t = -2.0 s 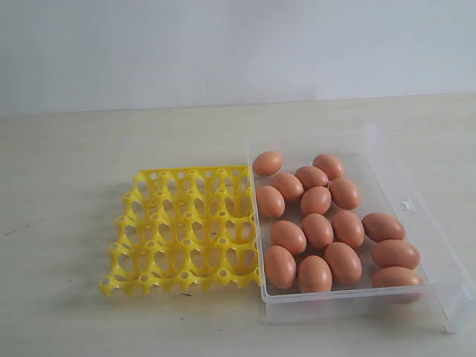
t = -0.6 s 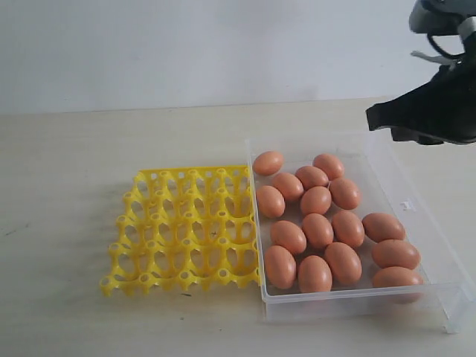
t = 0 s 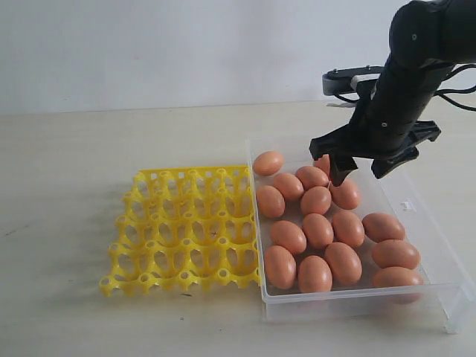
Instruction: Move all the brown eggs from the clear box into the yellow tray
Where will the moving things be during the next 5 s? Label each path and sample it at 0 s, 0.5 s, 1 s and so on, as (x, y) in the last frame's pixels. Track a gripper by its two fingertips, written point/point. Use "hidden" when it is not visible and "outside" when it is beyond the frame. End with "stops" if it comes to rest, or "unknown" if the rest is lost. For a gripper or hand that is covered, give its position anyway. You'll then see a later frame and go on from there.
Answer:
brown egg: (344, 193) (344, 193) (343, 192) (276, 138) (178, 73) (127, 111) (143, 154) (146, 163) (151, 179) stops
robot's right gripper: (332, 181)/(373, 175) (330, 188)/(368, 178) (325, 198)/(354, 190) (298, 137)/(326, 129) (157, 103)/(185, 90) (109, 131)/(138, 121) (126, 171)/(153, 163) (129, 175)/(157, 168) (136, 172)/(163, 164) (263, 75)/(263, 74) (332, 170)/(355, 153)

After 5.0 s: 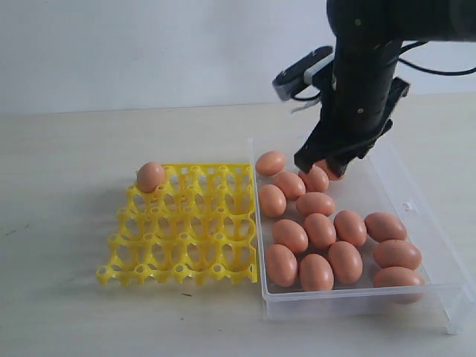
brown egg: (315, 205) (316, 205) (315, 204) (315, 204) (252, 170) (190, 136) (173, 161) (173, 167) (176, 175) stops
brown egg: (330, 167) hidden (331, 167) (331, 167) (335, 162) (338, 157) (338, 157) hidden hidden hidden (338, 157)
brown egg: (313, 179) hidden hidden hidden hidden (321, 171) (311, 177) (310, 177) hidden (310, 177) (310, 177)
robot's right gripper: (332, 170)/(355, 153) (303, 220)/(327, 187) (297, 220)/(318, 189) (297, 216)/(313, 191) (234, 119)/(263, 109) (169, 125)/(200, 125) (152, 144)/(182, 145) (151, 152)/(180, 153) (157, 162)/(185, 160) (199, 138)/(216, 132) (350, 184)/(387, 169)

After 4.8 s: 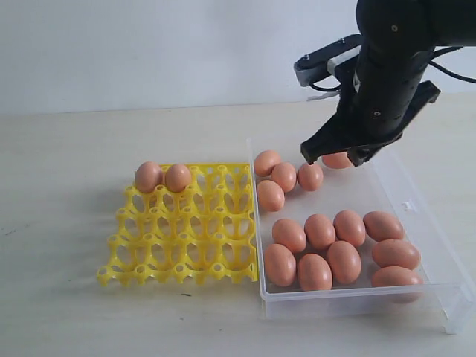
brown egg: (384, 227) (384, 227) (337, 181) (290, 136) (242, 90) (219, 139) (210, 164) (206, 176) stops
brown egg: (350, 228) (350, 228) (338, 226) (326, 224) (315, 222) (312, 223) stops
brown egg: (320, 231) (320, 231) (312, 220) (304, 208) (297, 196) stops
robot's right gripper: (351, 160)/(359, 156) (361, 215)/(395, 189) (368, 237)/(397, 210) (349, 225)/(373, 205) (222, 77)/(253, 73) (187, 137)/(214, 137) (187, 164)/(213, 160) (186, 163)/(218, 157) (257, 119)/(262, 118) (355, 228)/(379, 196) (370, 265)/(391, 224)

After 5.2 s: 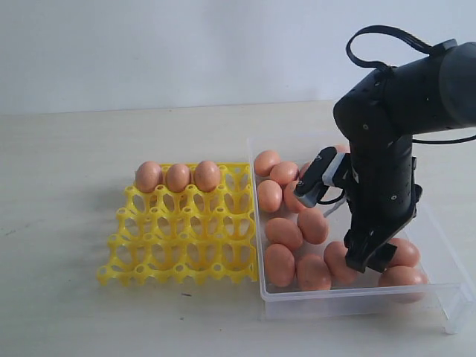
brown egg: (396, 254) (396, 249) (396, 253) (285, 110) (238, 152) (234, 161) (236, 176) stops
brown egg: (403, 284) (399, 279) (399, 283) (402, 283) (399, 273) (396, 265) (391, 255) (383, 241) (373, 226) (361, 209) (326, 158)
brown egg: (341, 262) (341, 262) (341, 262) (341, 262) (341, 262) (341, 262) (341, 262) (341, 262) (340, 260) (334, 252) (333, 250)
robot's right gripper: (375, 268)/(395, 227) (375, 260)/(394, 225) (374, 268)/(388, 241) (259, 104)/(288, 93) (220, 138)/(246, 135) (216, 149)/(241, 145) (226, 138)/(244, 134) (380, 166)/(381, 164) (364, 233)/(364, 183) (348, 224)/(347, 193) (283, 135)/(303, 112)

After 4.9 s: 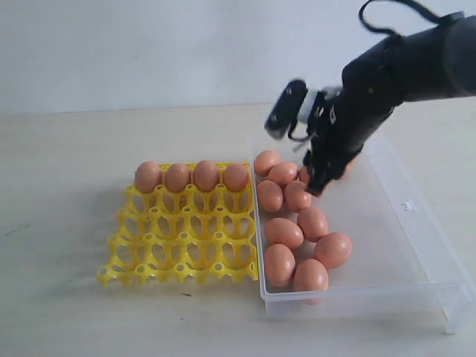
brown egg: (326, 158) hidden (132, 147) (137, 173) (139, 199) stops
brown egg: (312, 225) (312, 225) (312, 225) (312, 225) (312, 225) (312, 225) (312, 225) (312, 225) (312, 226) (303, 180) (225, 136)
brown egg: (333, 250) (333, 250) (333, 250) (333, 250) (333, 250) (333, 250) (333, 250) (333, 250) (334, 251) (330, 246) (319, 236)
robot's right gripper: (312, 175)/(324, 148) (184, 70)/(216, 56) (115, 140)/(144, 137) (119, 171)/(145, 160) (117, 173)/(149, 161) (262, 104)/(263, 104) (301, 186)/(326, 184) (288, 206)/(329, 200) (288, 220)/(325, 214) (287, 197)/(318, 192) (202, 110)/(233, 103)

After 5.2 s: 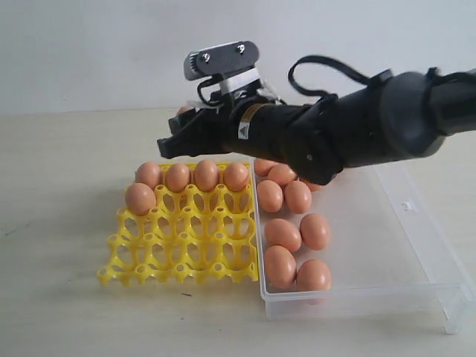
brown egg: (187, 122) (165, 163) (169, 184) (173, 199) stops
brown egg: (315, 231) (318, 231) (317, 229) (317, 229) (310, 212) (295, 168) (271, 129) (214, 113) (202, 151) (202, 176) (204, 193)
brown egg: (283, 236) (283, 236) (283, 236) (283, 236) (282, 236) (282, 237) (281, 237) (282, 235) (279, 225) (278, 222) (277, 222)
robot's right gripper: (172, 126)/(202, 115) (150, 167)/(178, 156) (149, 179)/(182, 165) (230, 131)/(231, 130) (314, 231)/(327, 188) (300, 249)/(310, 221) (260, 118)/(284, 93) (198, 122)/(226, 111) (193, 164)/(218, 154) (185, 182)/(210, 172) (183, 180)/(215, 169)

